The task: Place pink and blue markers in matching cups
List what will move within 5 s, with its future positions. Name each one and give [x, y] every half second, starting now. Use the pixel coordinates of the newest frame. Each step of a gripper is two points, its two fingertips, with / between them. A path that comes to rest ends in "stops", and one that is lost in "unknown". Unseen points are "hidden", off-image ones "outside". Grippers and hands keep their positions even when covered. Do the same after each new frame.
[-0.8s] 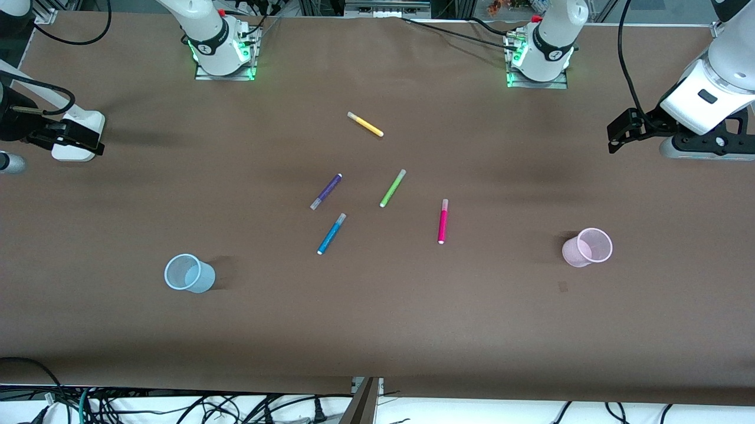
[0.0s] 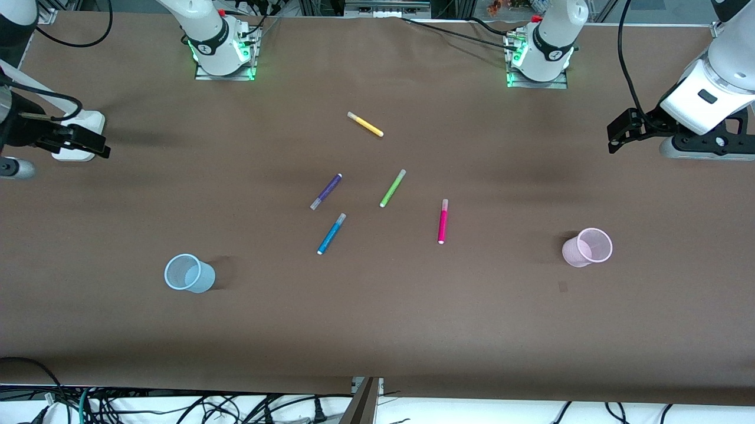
blue marker: [332, 233] [332, 233] [332, 233] [332, 233] [332, 233] [332, 233] [332, 233] [334, 233] [304, 236] [263, 238] [209, 240]
pink marker: [442, 221] [442, 221] [442, 221] [442, 221] [442, 221] [442, 221] [442, 221] [441, 220] [470, 210] [490, 203] hidden
robot's left gripper: [611, 149]/[660, 151] [608, 146]/[657, 148] [567, 134]/[611, 140] [517, 163]/[555, 173] [459, 187]/[489, 201] [436, 197]/[462, 211] [435, 199]/[457, 211] [444, 206]/[449, 209] [462, 194]/[467, 197] [518, 182]/[523, 185] [584, 170]/[590, 175]
robot's right gripper: [59, 149]/[105, 153] [128, 170]/[169, 177] [220, 210]/[255, 222] [280, 224]/[310, 237] [307, 228]/[335, 241] [309, 230]/[336, 243] [313, 233]/[338, 244] [326, 238]/[333, 241] [313, 243]/[318, 245] [253, 241]/[259, 243] [206, 245]/[210, 248]

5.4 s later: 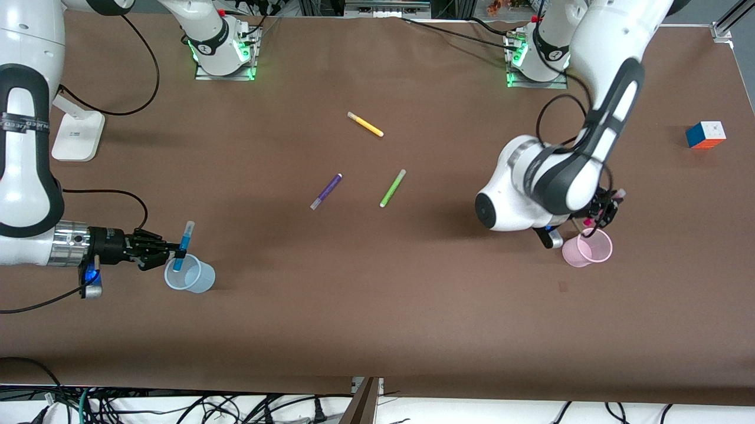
blue marker: [183, 247] [178, 252] [181, 254] [187, 262] [188, 272] stops
pink marker: [603, 213] [597, 232] [599, 240] [597, 242] [592, 245] stops
robot's left gripper: [616, 193]/[620, 199] [615, 223]/[618, 229] [621, 230]/[623, 236] [613, 230]/[616, 236] [611, 224]/[622, 246] [596, 197]/[628, 220] [589, 181]/[630, 188] [621, 160]/[668, 163] [641, 167]/[691, 167] [629, 163]/[678, 164] [632, 163]/[680, 164]
robot's right gripper: [183, 249]/[185, 253] [178, 252]/[179, 256] [180, 253]/[181, 257] [180, 250]/[182, 260] [163, 252]/[167, 261] [117, 211]/[135, 217] [73, 156]/[108, 162] [82, 148]/[129, 154] [79, 147]/[127, 154] [75, 137]/[120, 143] [63, 115]/[110, 120]

